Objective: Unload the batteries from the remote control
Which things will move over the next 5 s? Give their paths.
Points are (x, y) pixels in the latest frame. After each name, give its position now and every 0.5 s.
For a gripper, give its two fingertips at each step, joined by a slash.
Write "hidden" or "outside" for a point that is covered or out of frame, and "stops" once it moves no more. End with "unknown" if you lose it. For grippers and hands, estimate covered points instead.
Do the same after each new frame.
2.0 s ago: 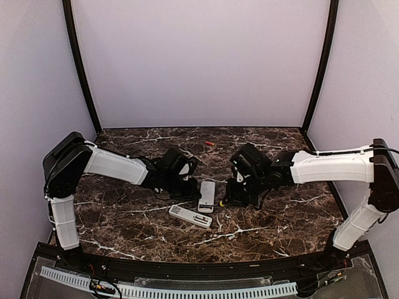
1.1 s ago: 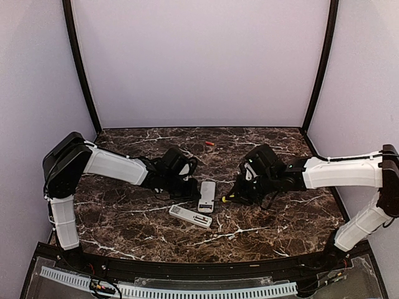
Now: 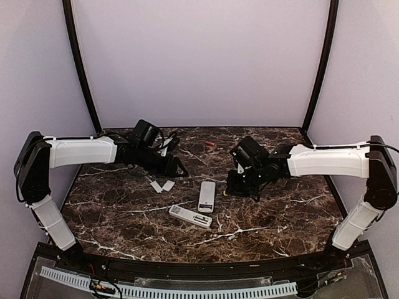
yellow-handled screwdriver: (226, 192) (218, 189) (213, 184) (222, 188) (226, 193) (227, 195) (228, 196) (228, 197) (228, 197) (223, 198) (221, 199)
robot's left gripper: (178, 175)/(188, 175) (172, 164)/(183, 166) (176, 174)/(187, 175) (185, 185)/(196, 186) (186, 191)/(195, 193) (189, 189)/(196, 192) stops
robot's right gripper: (227, 191)/(231, 192) (220, 188)/(223, 189) (211, 186)/(214, 186) (226, 188)/(230, 188) (227, 193)/(230, 193) (231, 196)/(234, 195) (231, 196)/(234, 195) (230, 197)/(233, 196) (230, 197)/(233, 196) (228, 197)/(231, 196) (223, 199)/(225, 199)

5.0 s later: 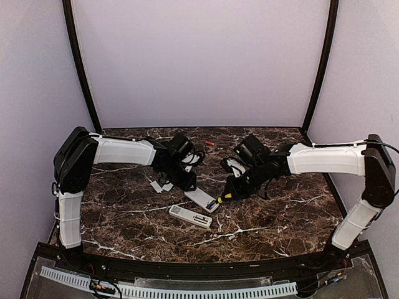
yellow-handled screwdriver: (221, 199) (225, 197) (229, 195) (227, 195) (226, 197) (226, 197) (226, 198) (226, 198) (225, 198) (223, 199) (222, 199)
robot's right gripper: (223, 199)/(226, 198) (230, 194)/(233, 194) (230, 195)/(233, 194) (229, 193)/(231, 192) (228, 197)/(231, 196) (227, 197)/(230, 196) (227, 197)/(230, 196) (227, 197)/(230, 196) (228, 198)/(231, 197) (228, 199)/(231, 199) (222, 199)/(224, 199)

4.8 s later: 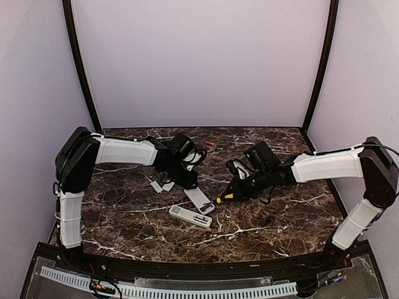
short white remote with purple battery: (199, 199) (201, 201) (203, 204) (204, 205) stops
yellow-handled screwdriver: (221, 199) (225, 199) (229, 198) (229, 199) (227, 200) (227, 200) (230, 201) stops
robot's left gripper: (192, 186)/(197, 188) (191, 187)/(196, 190) (188, 199)/(196, 200) (189, 192)/(201, 195) (183, 201)/(195, 203) (185, 202)/(193, 204) stops
robot's right gripper: (221, 199)/(224, 199) (230, 184)/(233, 184) (233, 199)/(237, 200) (228, 196)/(231, 196) (227, 199)/(230, 199) (225, 199)/(229, 199) (231, 200)/(234, 201) (234, 202)/(237, 203) (233, 199)/(235, 200) (236, 188)/(238, 189) (233, 200)/(237, 200)

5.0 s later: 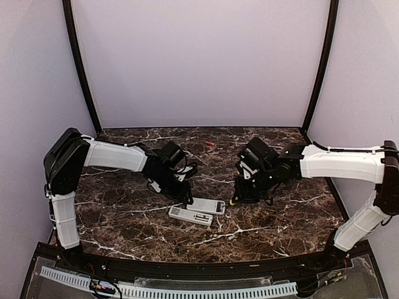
yellow-handled screwdriver: (233, 202) (233, 202) (233, 201) (231, 201) (231, 201) (232, 202) (236, 204) (238, 199) (241, 189) (239, 203) (238, 206)
robot's right gripper: (234, 200)/(237, 201) (235, 201)/(238, 201) (233, 200)/(237, 200) (232, 200)/(236, 200) (230, 200)/(234, 200) (231, 203)/(234, 203) (236, 204)/(239, 205) (231, 196)/(233, 198) (241, 190)/(244, 191) (240, 206)/(243, 207) (238, 204)/(241, 205)

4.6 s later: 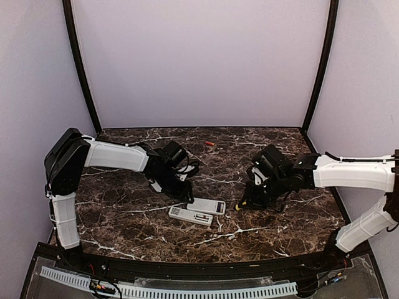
yellow-handled screwdriver: (239, 207) (237, 206) (235, 205) (234, 204) (236, 206) (240, 200) (244, 191) (245, 186) (245, 184) (247, 185) (248, 185)
robot's left gripper: (188, 201)/(193, 203) (188, 201)/(193, 203) (188, 201)/(193, 203) (188, 201)/(193, 203) (188, 201)/(193, 203) (188, 201)/(193, 203) (189, 200)/(194, 202) (187, 199)/(199, 201) (185, 208)/(198, 207) (191, 216)/(205, 216) (194, 209)/(208, 209)
robot's right gripper: (240, 206)/(243, 207) (237, 205)/(240, 205) (236, 204)/(239, 205) (233, 203)/(237, 204) (237, 206)/(240, 208) (235, 200)/(236, 202) (243, 188)/(245, 190) (245, 186)/(248, 187) (245, 183)/(248, 184) (247, 186)/(250, 186) (248, 184)/(251, 185)

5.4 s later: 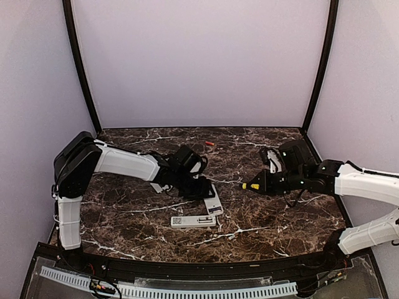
yellow-handled screwdriver: (247, 186) (241, 197) (236, 204) (235, 208) (235, 205) (235, 204) (234, 208) stops
robot's left gripper: (201, 196)/(214, 195) (204, 195)/(214, 195) (203, 201)/(209, 202) stops
robot's right gripper: (248, 186)/(250, 187) (241, 197)/(243, 196) (236, 205)/(239, 205) (235, 207)/(239, 207) (235, 205)/(238, 206) (235, 204)/(238, 204) (234, 208)/(237, 208) (234, 205)/(237, 205) (233, 205)/(236, 205) stops

